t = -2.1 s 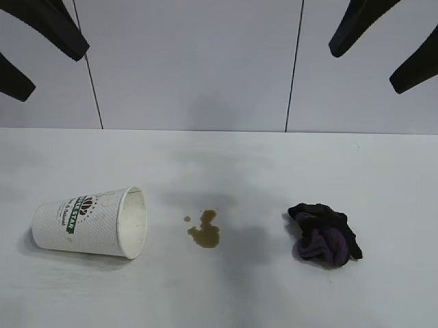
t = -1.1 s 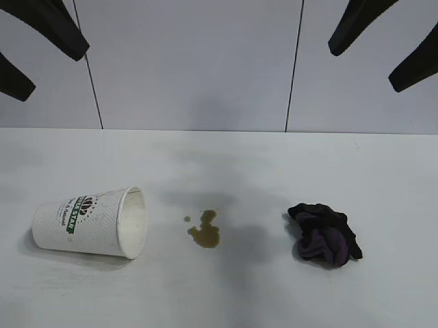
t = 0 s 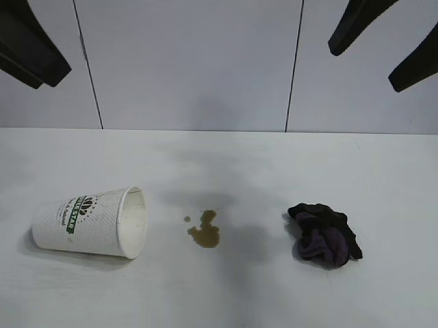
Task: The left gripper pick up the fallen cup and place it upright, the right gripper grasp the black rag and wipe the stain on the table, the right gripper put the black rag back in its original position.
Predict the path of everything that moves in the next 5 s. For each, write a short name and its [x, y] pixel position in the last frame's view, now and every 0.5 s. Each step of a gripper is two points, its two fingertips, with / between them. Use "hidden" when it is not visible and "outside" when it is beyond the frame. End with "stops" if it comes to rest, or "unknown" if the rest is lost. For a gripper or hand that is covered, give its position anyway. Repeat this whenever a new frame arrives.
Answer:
white paper coffee cup: [91, 223] [91, 223] [91, 223] [92, 223] [97, 224] [103, 225] [110, 195] [114, 141] [114, 74] [117, 111] [103, 163]
left gripper: [63, 78]/[39, 85] [81, 115]/[63, 164] [111, 157]/[81, 220] [123, 184]/[90, 245] [131, 199]/[103, 256] [134, 207]/[112, 260] [140, 174]/[130, 216] [141, 113]/[141, 139] [129, 41]/[131, 51] [126, 81]/[130, 95] [109, 128]/[116, 153]

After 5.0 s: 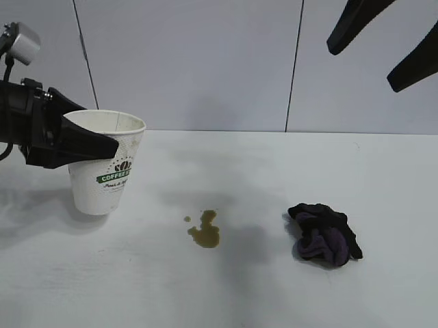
white paper coffee cup: [103, 161] [96, 178] [88, 181] [80, 184] [77, 185] [75, 186] stops
left gripper: [109, 126]/[116, 150] [104, 141]/[114, 171] [99, 143]/[113, 177] [95, 144]/[112, 183] [74, 149]/[94, 190] [53, 153]/[73, 193] outside outside outside outside outside

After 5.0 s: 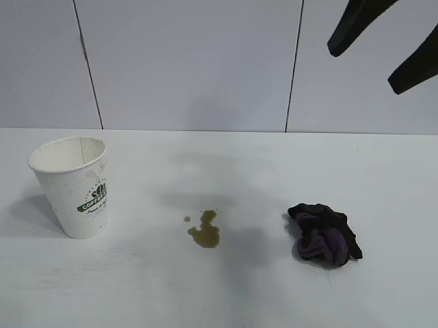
black and purple rag: [324, 234] [324, 234] [324, 234] [324, 234] [324, 234] [320, 220] [274, 184] [229, 209] [184, 234] [235, 226] [212, 214]
right gripper: [332, 52]/[393, 88] [328, 107]/[384, 132] [323, 162]/[374, 176] [307, 210]/[353, 215] [311, 234]/[352, 238] [323, 232]/[333, 232] [278, 197]/[287, 198] [232, 221]/[241, 223] [186, 245]/[196, 247] [237, 238]/[247, 239] [214, 225]/[223, 227]

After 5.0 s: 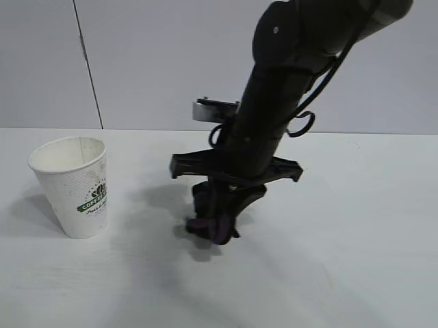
black and purple rag: [212, 214] [153, 236] [210, 209] [236, 205] [180, 225] [214, 235] [262, 219] [215, 232] [253, 221] [251, 215] [251, 215]
right gripper: [214, 225]/[223, 227] [154, 248]/[164, 250] [212, 218]/[221, 219] [240, 215]/[249, 214] [184, 236]/[194, 236] [220, 247]/[230, 246] [269, 230]/[279, 228] [220, 243]/[230, 242] [250, 223]/[275, 218] [259, 175]/[311, 167] [310, 131]/[366, 128]

